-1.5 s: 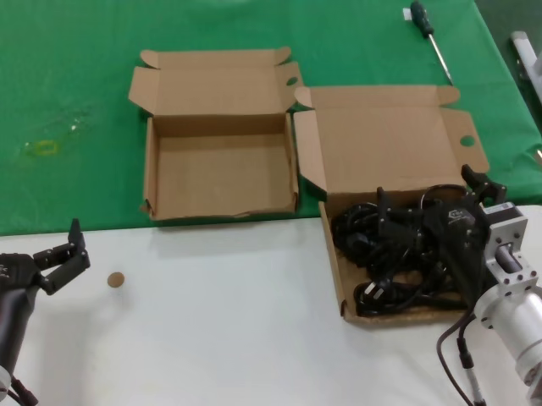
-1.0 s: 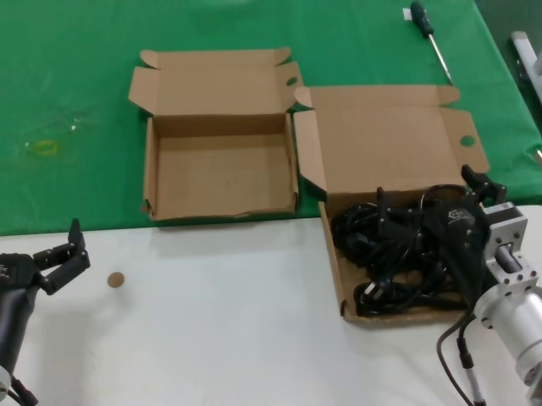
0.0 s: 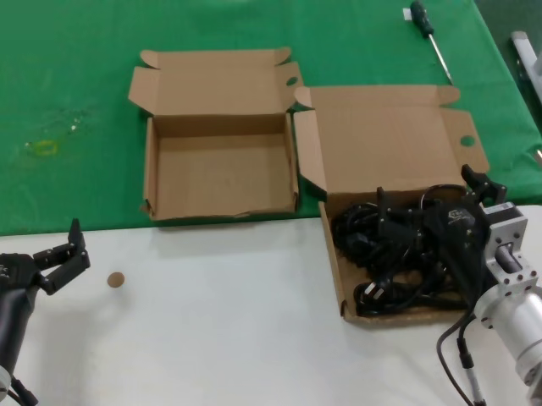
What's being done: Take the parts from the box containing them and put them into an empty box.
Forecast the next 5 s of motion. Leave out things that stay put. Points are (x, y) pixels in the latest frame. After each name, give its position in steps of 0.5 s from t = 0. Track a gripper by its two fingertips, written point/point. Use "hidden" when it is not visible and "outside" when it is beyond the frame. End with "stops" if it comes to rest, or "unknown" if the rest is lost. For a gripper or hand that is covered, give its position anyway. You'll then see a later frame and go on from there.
robot's left gripper: outside/(77, 220) outside/(77, 220) outside/(77, 220) outside/(77, 220) outside/(77, 220) outside/(74, 219) (1, 217)/(61, 213) (17, 212)/(47, 210) (28, 210)/(37, 210) stops
robot's right gripper: (384, 193)/(464, 172) (384, 193)/(464, 172) (384, 193)/(464, 172) (384, 193)/(464, 172) (384, 193)/(464, 172) (384, 192)/(464, 171) (383, 190)/(464, 160) (375, 213)/(435, 149) (389, 247)/(407, 159) (424, 267)/(404, 184) (444, 265)/(408, 195)

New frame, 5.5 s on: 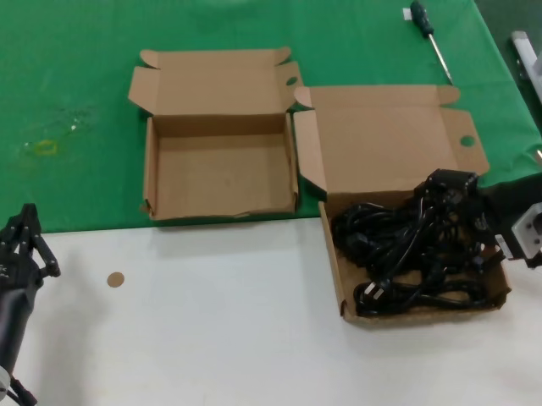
black coiled power cord: (412, 240) (413, 238) (414, 235) (385, 223) (312, 196) (239, 169) (211, 166) (220, 160) (225, 161) (227, 167) (227, 167)
robot's right gripper: (447, 260)/(413, 199) (431, 252)/(411, 213) (425, 241)/(416, 222) (408, 224)/(403, 211) (310, 183)/(308, 169) (245, 165)/(243, 152) (220, 164)/(219, 152) (229, 160)/(227, 149) (237, 155)/(235, 143) (246, 159)/(244, 129) (262, 173)/(257, 117)

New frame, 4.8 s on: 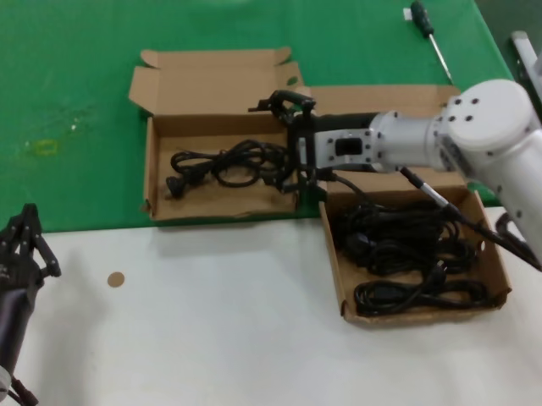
robot's left gripper: (29, 210)/(36, 210) (28, 210)/(37, 210) (23, 211)/(42, 210) (3, 216)/(59, 213) outside/(70, 217) outside/(76, 220) stops
robot's right gripper: (258, 167)/(254, 118) (264, 181)/(261, 110) (259, 187)/(277, 107) (268, 186)/(309, 114) (295, 185)/(355, 127) (338, 187)/(412, 149) (380, 192)/(461, 171) stops

